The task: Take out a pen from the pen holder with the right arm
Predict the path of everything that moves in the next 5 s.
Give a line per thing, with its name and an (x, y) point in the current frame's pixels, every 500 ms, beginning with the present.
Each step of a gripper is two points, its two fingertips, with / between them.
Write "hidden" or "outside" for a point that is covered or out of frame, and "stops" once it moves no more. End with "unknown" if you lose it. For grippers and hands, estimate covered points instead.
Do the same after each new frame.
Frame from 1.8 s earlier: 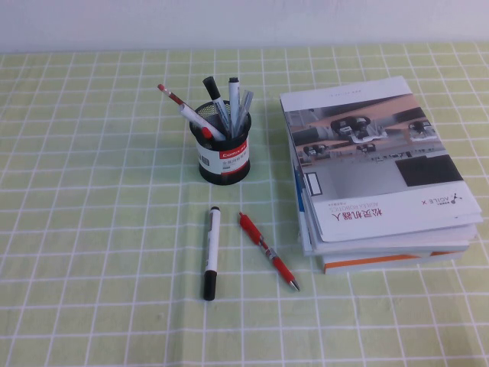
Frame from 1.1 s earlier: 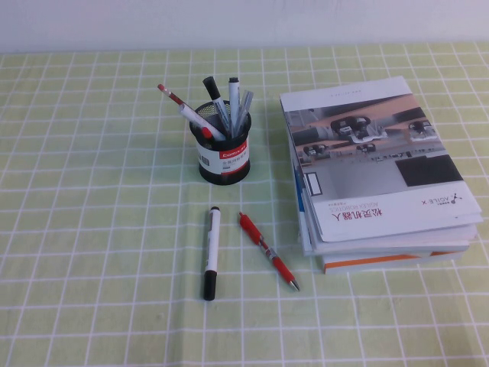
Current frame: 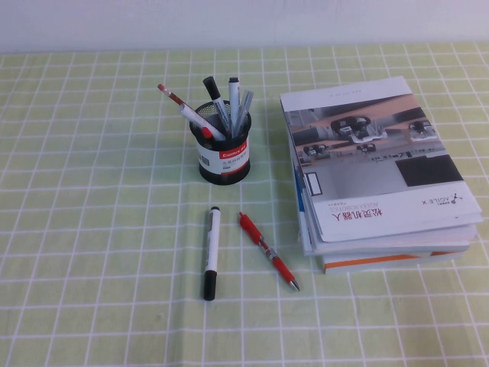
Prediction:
black marker with red cap: (215, 152) (215, 152) (215, 152) (215, 152) (215, 152) (215, 152) (215, 152) (215, 152) (216, 151) (216, 147) (212, 130)
black robot gripper: outside outside outside outside (274, 169)/(304, 148) (211, 162)/(239, 138) (188, 147)/(215, 125) (188, 135)/(213, 115) (193, 131)/(213, 116) (196, 125)/(214, 117) (196, 106)/(212, 97)

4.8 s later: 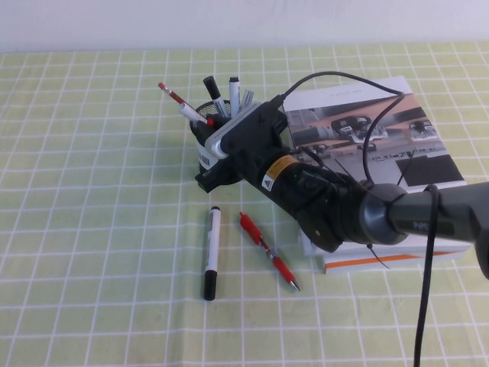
black marker with red cap: (215, 145) (208, 106) (265, 79) (273, 154) (281, 230) (285, 235) (288, 233) stops
red retractable pen: (268, 251) (268, 251) (268, 251) (272, 250) (277, 249) stops
red pencil with eraser: (198, 118) (204, 103) (198, 125) stops
black robot gripper: (196, 124)/(213, 115) (197, 78)/(211, 69) (248, 44)/(266, 33) (254, 120)/(270, 111) (261, 195)/(274, 190) (264, 199)/(277, 194) (267, 202)/(280, 196) (263, 203)/(285, 196) (262, 174)/(284, 168) (365, 231)/(364, 208) (440, 284)/(427, 264)

